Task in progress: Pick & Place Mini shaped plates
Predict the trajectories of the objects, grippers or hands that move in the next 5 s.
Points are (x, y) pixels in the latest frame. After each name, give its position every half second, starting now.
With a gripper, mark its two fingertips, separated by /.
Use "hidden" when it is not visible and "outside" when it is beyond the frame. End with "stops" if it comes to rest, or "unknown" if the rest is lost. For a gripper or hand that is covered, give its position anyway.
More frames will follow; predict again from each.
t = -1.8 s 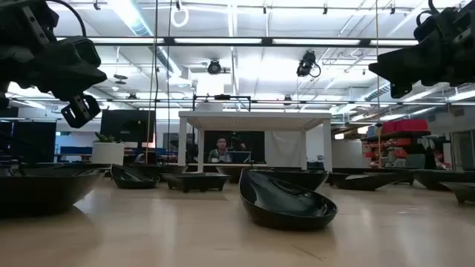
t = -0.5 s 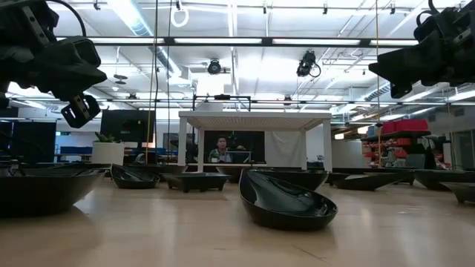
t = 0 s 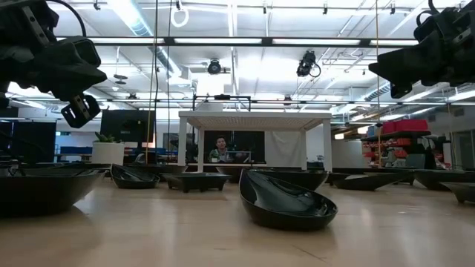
black oval mini dish: (239, 174) (239, 174) (239, 174) (239, 174) (239, 174) (239, 174) (239, 174) (239, 174) (237, 158) (259, 113) (281, 102)
robot's left gripper: (105, 81)/(105, 81) (105, 81)/(105, 81) (111, 84)/(111, 84) (131, 94)/(130, 94) stops
robot's right gripper: (377, 61)/(369, 69) (377, 60)/(369, 69) (376, 36)/(369, 48) (379, 4)/(369, 21) (294, 84)/(299, 96) (261, 157)/(272, 163) (258, 162)/(269, 166) (257, 171)/(269, 175) (257, 173)/(258, 173) (265, 72)/(265, 72) (294, 107)/(295, 107)

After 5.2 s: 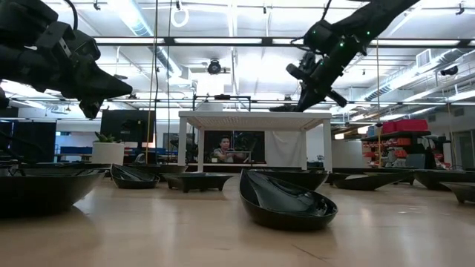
black curved mini dish: (444, 179) (444, 179) (444, 179) (444, 179) (444, 179) (446, 168) (373, 101) (311, 77) (290, 104) (289, 104) (279, 98)
robot's right gripper: (295, 113)/(296, 113) (291, 112)/(298, 116) (315, 75)/(324, 82) (413, 114)/(426, 117) (458, 174)/outside (471, 182)/(472, 182) (380, 65)/(380, 65) (295, 88)/(295, 88) (292, 102)/(292, 102) (292, 102)/(292, 102) (289, 98)/(290, 98)

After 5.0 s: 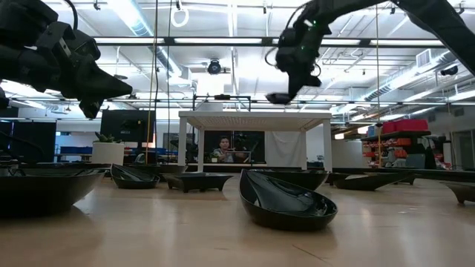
black curved mini dish: (279, 98) (287, 115) stops
robot's right gripper: (289, 98)/(290, 98) (290, 109)/(292, 111) (295, 65)/(299, 69) (373, 68)/(376, 72) (398, 139)/(420, 157) (412, 107)/(423, 133) (394, 153)/(395, 155) (378, 172)/(378, 172) (387, 158)/(396, 161) (373, 168)/(402, 181) (373, 170)/(396, 180)

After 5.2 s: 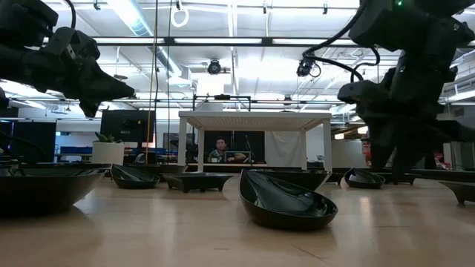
black teardrop mini dish: (364, 179) (353, 176) (353, 178) (353, 179) (353, 179) (354, 176) (328, 126) (254, 55) (229, 81) (225, 99) hidden
robot's right gripper: (373, 172)/(391, 179) (354, 177)/(362, 179) (356, 169)/(357, 169) (365, 168)/(374, 172) (350, 170)/(367, 176) (353, 181)/(362, 183) (350, 131)/(351, 132) (250, 44)/(251, 44) (230, 85)/(230, 85) (224, 112)/(224, 112) (218, 104)/(226, 110)

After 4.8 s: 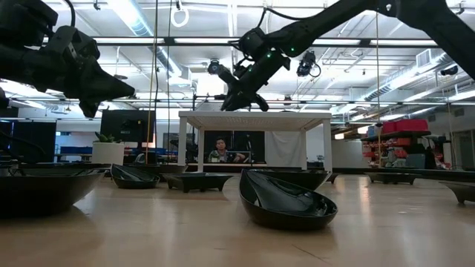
black square footed mini plate: (322, 178) (322, 178) (322, 178) (322, 178) (322, 171) (322, 171) (324, 178) (309, 160) (273, 115) (246, 90) (248, 106)
robot's right gripper: (221, 109)/(224, 111) (215, 63)/(224, 69) (307, 97)/(305, 100) (327, 168)/(320, 164) (332, 179)/(325, 176) (326, 182)/(325, 181) (332, 170)/(317, 162) (332, 181)/(328, 178) (266, 91)/(266, 91) (246, 86)/(246, 86) (246, 102)/(247, 101)

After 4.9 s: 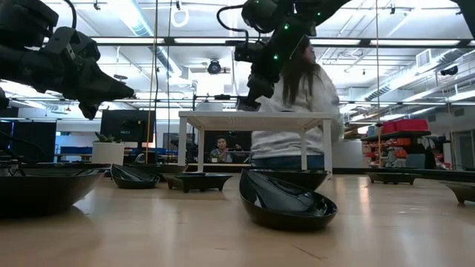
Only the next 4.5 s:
robot's right gripper: (247, 102)/(247, 101) (239, 77)/(242, 75) (330, 95)/(329, 97) outside outside outside (379, 107)/(382, 117) (293, 116)/(294, 126) (320, 176)/(321, 176) (321, 160)/(325, 161)

